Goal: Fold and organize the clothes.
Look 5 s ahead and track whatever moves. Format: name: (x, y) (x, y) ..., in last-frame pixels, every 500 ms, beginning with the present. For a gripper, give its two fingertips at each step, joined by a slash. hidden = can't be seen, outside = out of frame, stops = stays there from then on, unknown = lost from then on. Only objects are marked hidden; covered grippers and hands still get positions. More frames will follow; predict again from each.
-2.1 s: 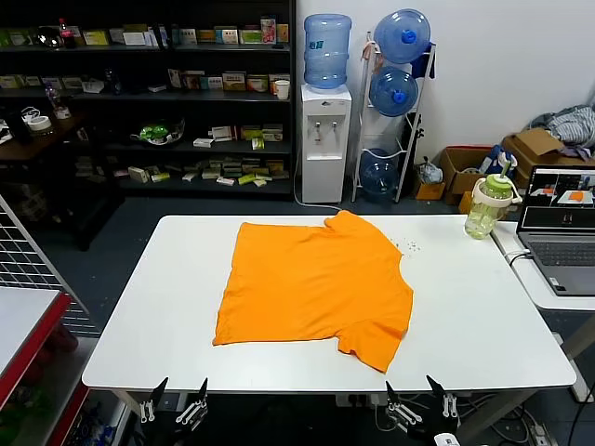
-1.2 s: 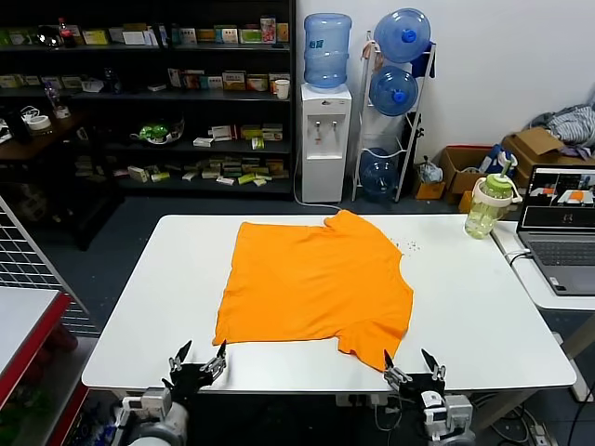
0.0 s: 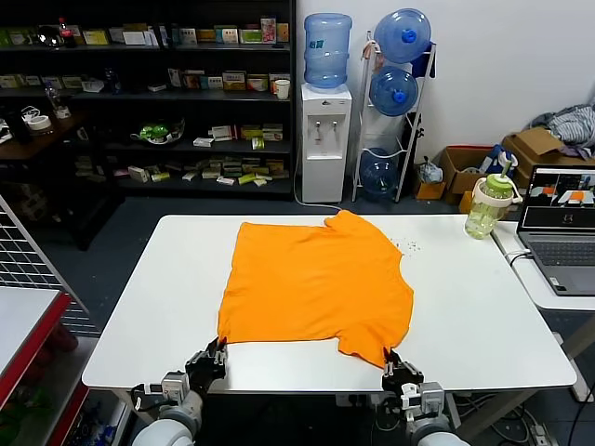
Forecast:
orange T-shirt: (319, 285) (320, 298) (321, 310) (321, 306) (320, 298) (320, 291) (320, 289) (320, 289) (318, 289) (316, 290) (316, 296)
robot's left gripper: (217, 336)/(225, 336) (214, 342)/(216, 342) (205, 359)/(207, 359) (217, 321)/(218, 321) (218, 295)/(221, 295) (204, 307)/(226, 308) (206, 323)/(238, 323) (213, 322)/(239, 323) (224, 322)/(232, 322) (219, 316)/(221, 316) (205, 310)/(207, 310)
robot's right gripper: (390, 351)/(387, 351) (404, 360)/(401, 360) (408, 368)/(404, 369) (400, 315)/(397, 315) (391, 291)/(383, 291) (416, 303)/(388, 305) (428, 327)/(394, 329) (423, 332)/(397, 333) (414, 330)/(409, 330) (421, 319)/(418, 319) (425, 333)/(422, 333)

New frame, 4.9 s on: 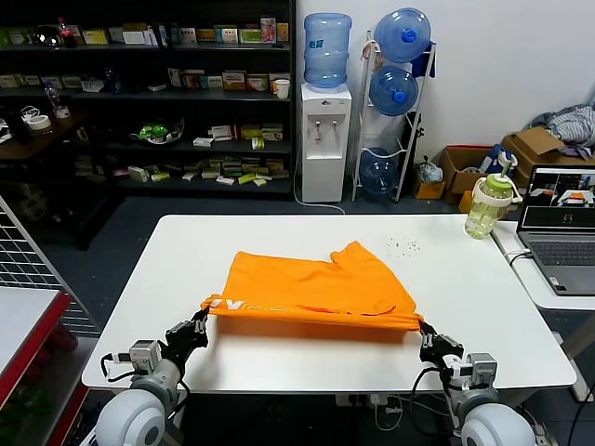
orange T-shirt: (315, 290) (319, 317) (319, 329) (319, 329) (319, 329) (319, 329) (319, 328) (318, 328) (318, 337) (318, 345) (319, 349)
robot's left gripper: (206, 306)/(208, 306) (200, 346)/(205, 346) (179, 337)/(206, 337) (205, 281)/(235, 280) (223, 266)/(251, 267) (235, 272)/(251, 273) (241, 271)/(243, 271) (233, 269)/(235, 269) (227, 284)/(229, 284) (229, 313)/(231, 313) (216, 326)/(234, 330)
robot's right gripper: (424, 326)/(421, 326) (435, 366)/(427, 366) (440, 330)/(411, 331) (402, 264)/(372, 263) (385, 264)/(357, 264) (374, 269)/(360, 269) (364, 262)/(362, 262) (378, 262)/(375, 262) (396, 283)/(393, 283) (408, 309)/(405, 309) (425, 325)/(405, 325)

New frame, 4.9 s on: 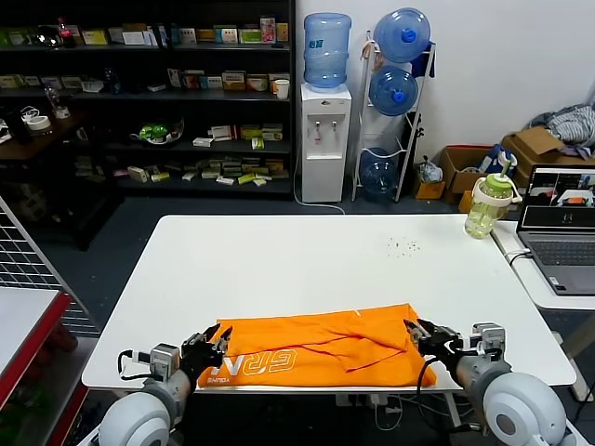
orange T-shirt: (319, 349) (319, 349) (319, 349) (312, 347) (283, 343) (211, 334) (196, 333) (220, 333) stops
robot's left gripper: (219, 324)/(234, 327) (210, 334)/(243, 339) (205, 340)/(235, 343) (217, 342)/(227, 343) (192, 323)/(195, 324) (105, 300)/(108, 301) (135, 301)/(138, 301) (221, 308)/(224, 307) (246, 313)/(252, 312) (228, 311)/(253, 306) (167, 316)/(198, 314)
robot's right gripper: (421, 323)/(405, 324) (438, 332)/(402, 332) (440, 335)/(403, 335) (439, 335)/(402, 334) (431, 330)/(394, 329) (417, 324)/(382, 323) (412, 328)/(377, 327) stops

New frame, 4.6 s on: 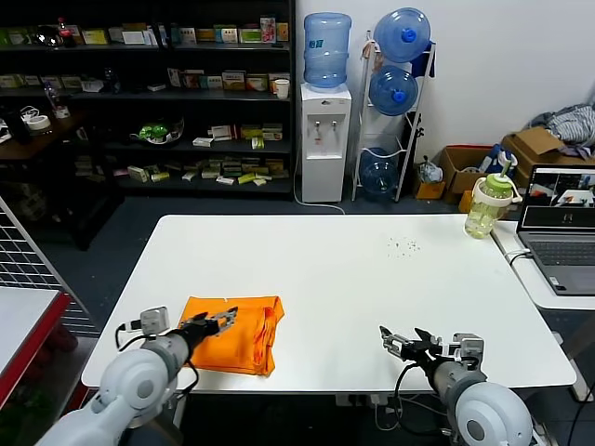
orange T-shirt: (224, 334) (224, 334) (224, 334) (224, 334) (225, 334) (199, 324) (174, 312) (204, 306) (243, 301) (310, 299) (330, 308)
robot's left gripper: (214, 312)/(242, 307) (163, 318)/(194, 317) (162, 325)/(191, 326) (176, 326)/(188, 327) (187, 322)/(189, 322) (170, 303)/(172, 303) (97, 285)/(100, 286) (129, 280)/(131, 281) (278, 278)/(280, 278) (350, 277)/(352, 277) (359, 274)/(371, 272)
robot's right gripper: (417, 331)/(381, 329) (415, 331)/(380, 329) (417, 331)/(382, 329) (417, 332)/(382, 330) (418, 333)/(382, 330) (416, 330)/(381, 327) (408, 324)/(374, 321) (414, 326)/(380, 323) (437, 343)/(401, 337) (441, 347)/(405, 340) (446, 332)/(410, 327)

